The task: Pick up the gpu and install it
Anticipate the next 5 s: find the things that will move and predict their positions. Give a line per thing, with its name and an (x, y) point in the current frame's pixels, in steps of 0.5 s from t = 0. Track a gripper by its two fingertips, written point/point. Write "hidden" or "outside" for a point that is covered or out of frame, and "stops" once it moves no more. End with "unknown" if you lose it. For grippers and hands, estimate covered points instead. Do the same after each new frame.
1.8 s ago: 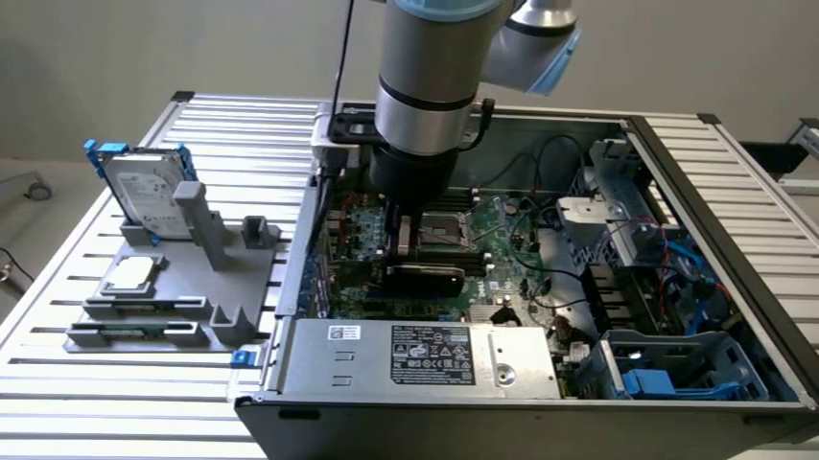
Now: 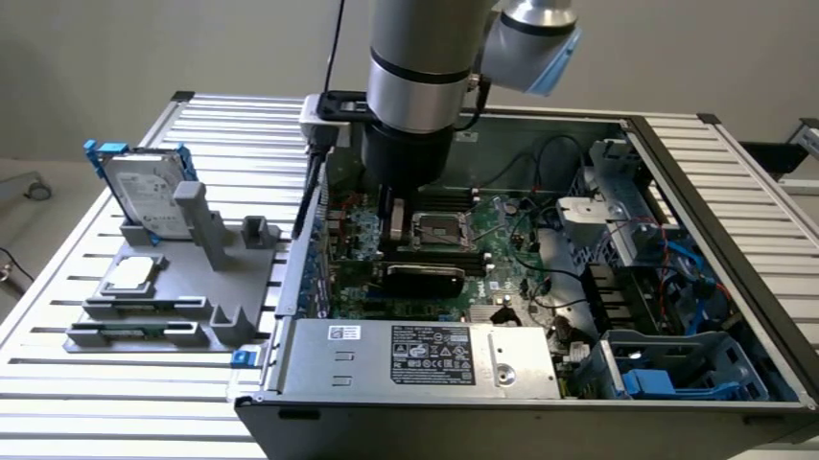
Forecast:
gripper: (386, 247)/(386, 247) (372, 245)/(372, 246) (359, 245)/(359, 246) (347, 247)/(347, 247) (342, 245)/(342, 246) stops

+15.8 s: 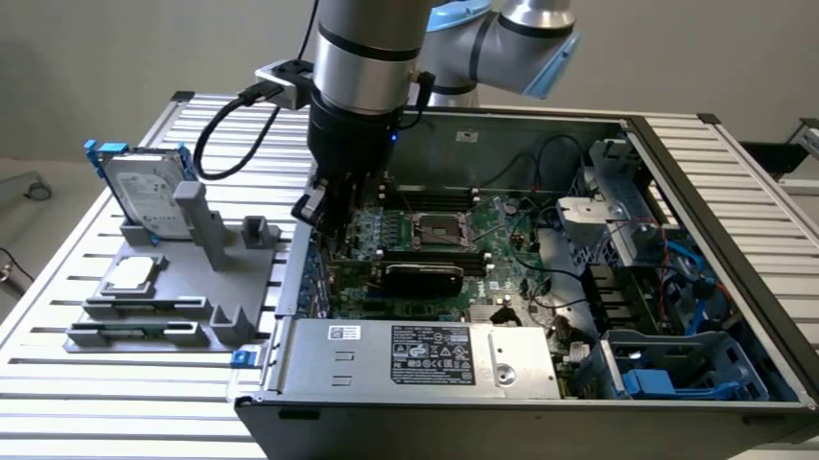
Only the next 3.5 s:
gripper: (332, 245)/(332, 245) (332, 245)/(332, 245) (335, 242)/(335, 242) (348, 240)/(347, 240) (368, 240)/(368, 240) (387, 240)/(386, 241) (398, 241)/(397, 241) (398, 241)/(397, 241)

